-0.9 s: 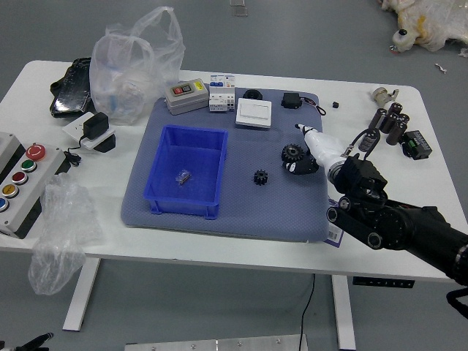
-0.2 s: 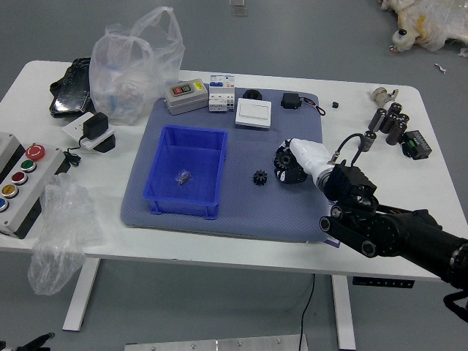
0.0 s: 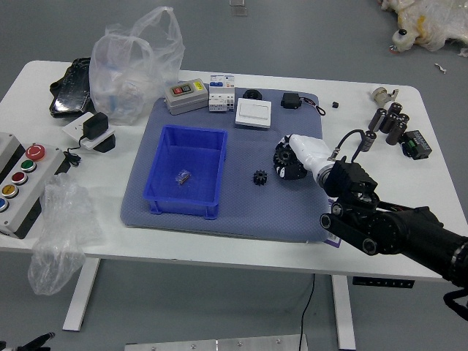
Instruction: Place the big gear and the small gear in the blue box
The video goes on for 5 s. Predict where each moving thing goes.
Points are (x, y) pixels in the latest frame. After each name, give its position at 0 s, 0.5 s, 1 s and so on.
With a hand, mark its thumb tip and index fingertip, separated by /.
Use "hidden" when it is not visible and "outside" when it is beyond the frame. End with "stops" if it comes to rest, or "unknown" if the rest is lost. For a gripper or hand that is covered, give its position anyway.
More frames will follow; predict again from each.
big black gear: (284, 155) (286, 145) (290, 153) (290, 155) (291, 156) (290, 157) (291, 155) (278, 143) (224, 147) (199, 163) (184, 182)
right robot hand: (276, 167)/(280, 142) (277, 155)/(280, 134) (281, 164)/(284, 141) (281, 165)/(284, 143) (283, 166)/(284, 143) (282, 167)/(282, 145) (284, 165)/(283, 144) (272, 153)/(270, 130) (222, 162)/(214, 134) (200, 176)/(188, 148) (208, 170)/(197, 139)

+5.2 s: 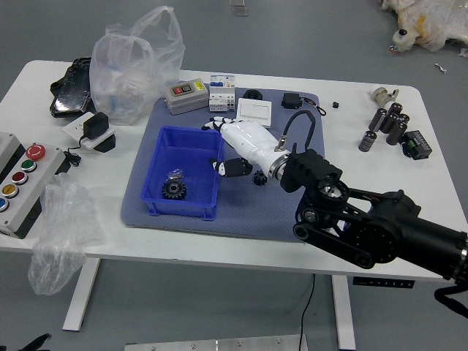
small black gear: (260, 177) (260, 177) (260, 177) (260, 179) (246, 159) (198, 164) (191, 191) (192, 197) stops
right robot hand: (211, 162)/(203, 128) (248, 178)/(246, 148) (256, 189)/(255, 165) (255, 187)/(256, 170) (243, 165)/(242, 148) (196, 174)/(191, 153) (173, 186)/(159, 140) (197, 152)/(194, 102) (271, 117)/(282, 75) (407, 114)/(392, 84) (466, 94)/(457, 85)

